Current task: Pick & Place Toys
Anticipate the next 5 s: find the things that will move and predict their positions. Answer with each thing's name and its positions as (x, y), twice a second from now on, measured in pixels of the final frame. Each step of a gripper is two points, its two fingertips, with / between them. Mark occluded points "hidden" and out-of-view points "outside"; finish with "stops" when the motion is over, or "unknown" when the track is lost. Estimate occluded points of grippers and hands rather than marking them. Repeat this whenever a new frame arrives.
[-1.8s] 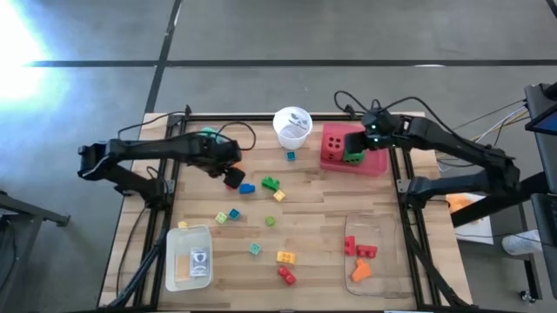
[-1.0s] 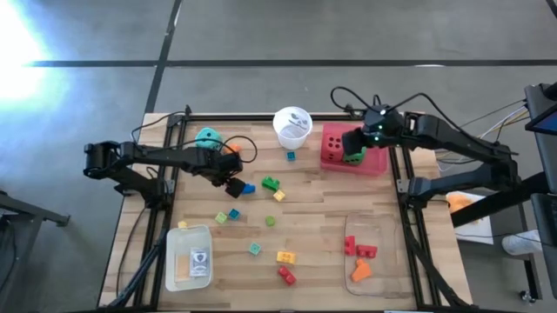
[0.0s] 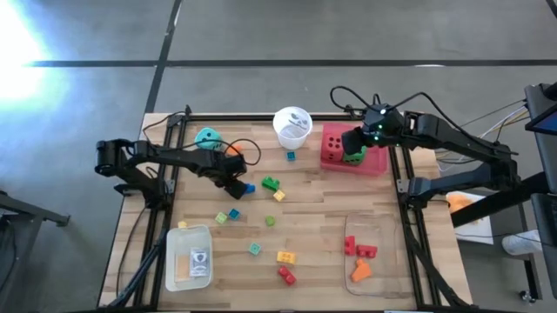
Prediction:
small red block: hidden hidden (244, 165) (251, 152) (254, 142) (255, 142) (258, 144) (271, 155) (312, 180) hidden hidden
robot's left gripper: (228, 184)/(232, 187) (232, 184)/(235, 187) (245, 165)/(248, 166) (254, 155)/(255, 155) (257, 144)/(257, 144) (260, 144)/(258, 144) (259, 145)/(257, 145) (261, 144)/(254, 146) (257, 148)/(257, 150) (256, 141)/(256, 144) (250, 130)/(253, 130)
robot's right gripper: (346, 135)/(346, 135) (338, 137)/(339, 136) (306, 138)/(309, 131) (278, 157)/(281, 139) (262, 152)/(266, 132) (248, 153)/(252, 132) (249, 147)/(251, 137) (255, 152)/(256, 142) (309, 189)/(308, 181) (353, 224)/(353, 216) (375, 246)/(379, 239)

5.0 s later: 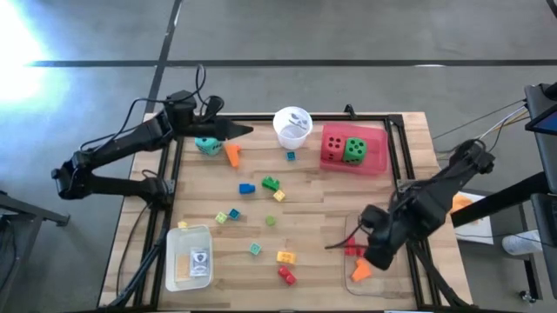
robot's right gripper: (375, 246)/(379, 239) (374, 243)/(381, 240) (367, 237)/(374, 235) (364, 236)/(370, 234) (364, 236)/(370, 234) (359, 245)/(363, 240) (360, 260)/(359, 253) (357, 268)/(356, 260) (357, 270)/(356, 262) (358, 268)/(357, 255) (359, 272)/(357, 251)

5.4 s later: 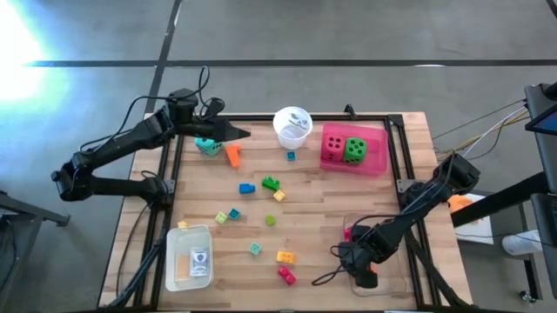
robot's left gripper: (247, 136)/(250, 135) (244, 136)/(250, 135) (232, 132)/(243, 133) (210, 118)/(227, 123) (203, 125)/(221, 130) (206, 134)/(223, 140) (222, 146)/(240, 151) (228, 156)/(246, 159) (227, 163)/(244, 163) (232, 162)/(248, 161) (234, 163)/(243, 161)
robot's right gripper: (358, 274)/(356, 252) (362, 269)/(362, 246) (362, 269)/(364, 246) (354, 260)/(360, 237) (339, 239)/(350, 219) (327, 211)/(341, 193) (324, 207)/(339, 189) stops

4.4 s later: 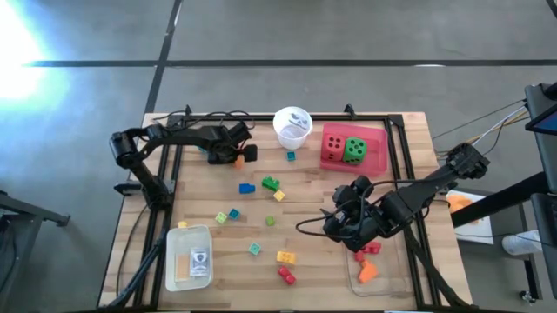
orange toy block: (238, 156) (238, 156) (241, 157) (255, 158) (265, 154) (268, 149) (269, 144) (270, 151) (271, 155) (281, 161) (305, 179)
robot's left gripper: (232, 162)/(249, 161) (233, 163)/(243, 161) (238, 165)/(244, 165) (255, 165)/(260, 165) (264, 165)/(265, 162) (268, 160)/(267, 155) (270, 154)/(268, 150) (270, 164)/(269, 160) (270, 166)/(269, 162) stops
robot's right gripper: (321, 209)/(335, 190) (321, 209)/(335, 190) (321, 208)/(335, 189) (315, 193)/(329, 174) (291, 170)/(300, 147) (287, 163)/(294, 141) (278, 161)/(281, 143) (272, 155)/(275, 138) (273, 153)/(273, 146) (276, 148)/(278, 141) (292, 140)/(300, 131)

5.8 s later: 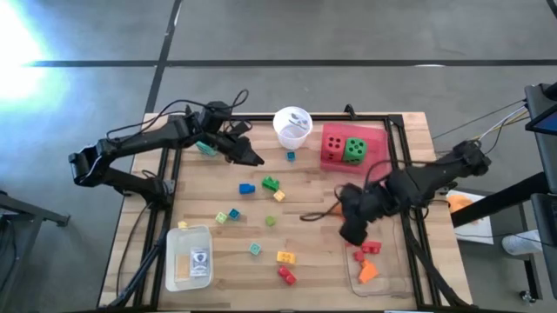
orange toy block: (343, 210) hidden hidden hidden hidden hidden hidden hidden hidden hidden (367, 230)
robot's left gripper: (257, 166)/(264, 164) (257, 162)/(263, 160) (257, 162)/(263, 160) (257, 162)/(263, 160) (257, 162)/(263, 160) (257, 162)/(263, 160) (257, 162)/(263, 160) (257, 162)/(263, 160) (255, 163)/(262, 161) (239, 169)/(249, 176) (239, 174)/(246, 187)
robot's right gripper: (349, 224)/(354, 216) (375, 244)/(380, 236) (376, 233)/(378, 224) (371, 235)/(372, 226) (374, 236)/(375, 227) (376, 238)/(377, 229) (377, 238)/(378, 229) (377, 244)/(379, 225) (377, 245)/(379, 224) (370, 256)/(373, 234) (354, 261)/(359, 238)

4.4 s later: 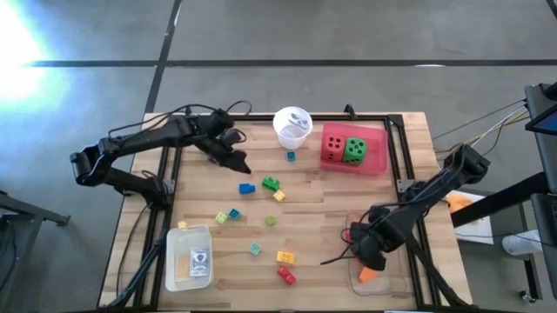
blue toy block: (247, 189) (247, 189) (247, 189) (247, 189) (248, 189) (249, 189) (252, 189) (269, 165) (272, 165) (276, 166) (280, 166)
robot's left gripper: (239, 170)/(250, 174) (239, 172)/(247, 183) (238, 174)/(244, 191) (236, 179)/(242, 197) (243, 180)/(246, 196) (242, 186)/(243, 194) (245, 192)/(247, 197) (271, 172)/(271, 176) (274, 174)/(273, 178) (277, 176)/(276, 179) (284, 176)/(282, 179)
robot's right gripper: (371, 252)/(373, 230) (358, 262)/(362, 239) (339, 249)/(349, 229) (328, 237)/(342, 221) (324, 231)/(339, 216) (321, 224)/(337, 209) (318, 214)/(334, 202) (296, 186)/(311, 181) (278, 167)/(292, 159) (276, 168)/(288, 158) (277, 166)/(286, 159)

